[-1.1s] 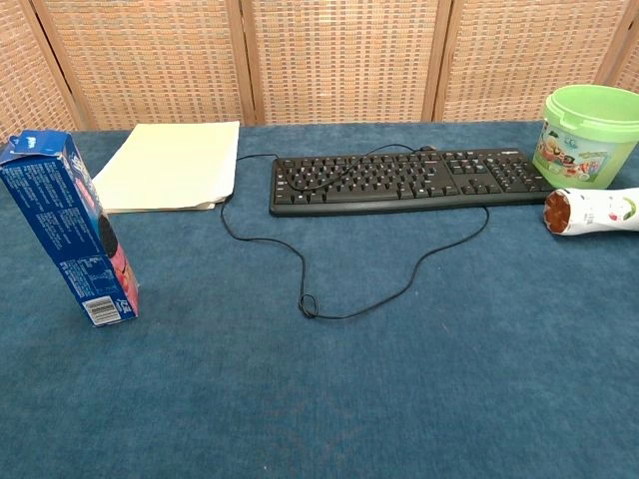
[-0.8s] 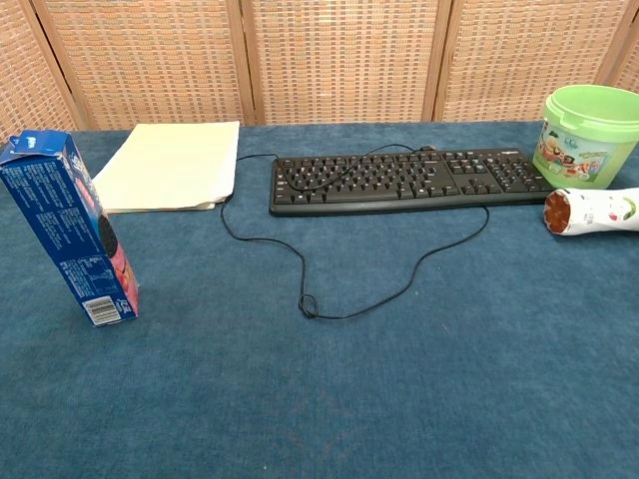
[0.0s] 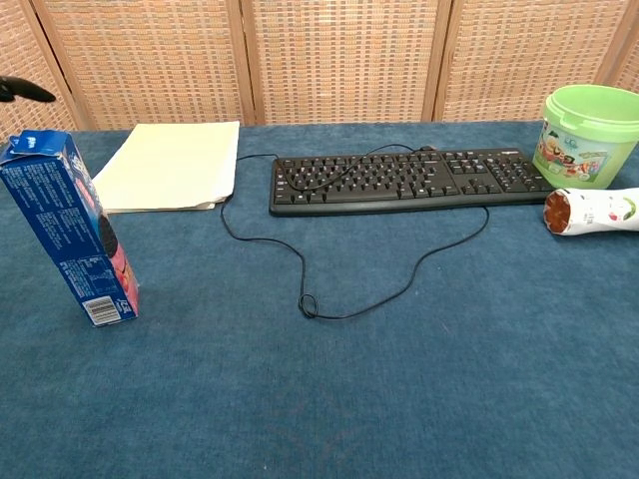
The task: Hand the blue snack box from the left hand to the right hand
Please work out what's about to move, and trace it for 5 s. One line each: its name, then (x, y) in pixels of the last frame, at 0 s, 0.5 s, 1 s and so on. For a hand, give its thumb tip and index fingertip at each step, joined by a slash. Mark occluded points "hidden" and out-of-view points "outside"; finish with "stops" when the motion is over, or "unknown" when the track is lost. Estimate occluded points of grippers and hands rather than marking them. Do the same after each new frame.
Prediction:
blue snack box: (75, 228) (77, 229) (84, 199) (151, 125) (264, 67) (338, 41) (402, 33) (437, 25) (441, 36) (446, 38) (469, 30)
left robot hand: (0, 205)/(55, 99) (55, 236)/(96, 163) (74, 187)/(80, 122) (122, 86)/(121, 45) (206, 7)/(200, 10) (277, 7)/(274, 30) (341, 5)/(337, 32) (373, 0)/(365, 28) (379, 12)/(369, 42) (390, 20)/(379, 52) (334, 0)/(303, 22)
right robot hand: outside outside outside outside outside outside (609, 88)/(606, 3) (522, 94)/(534, 0) (481, 95)/(494, 0) (477, 84)/(489, 0) (496, 75)/(509, 0)

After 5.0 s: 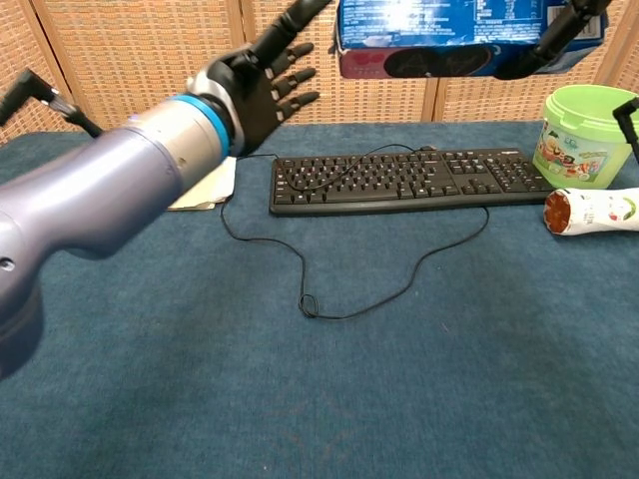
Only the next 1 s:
blue snack box: (469, 30) (510, 37) (513, 42)
left robot hand: (334, 0)/(303, 22) (182, 22)/(150, 0) outside
right robot hand: (496, 75)/(509, 0) (532, 79)/(547, 0) (537, 81)/(549, 0)

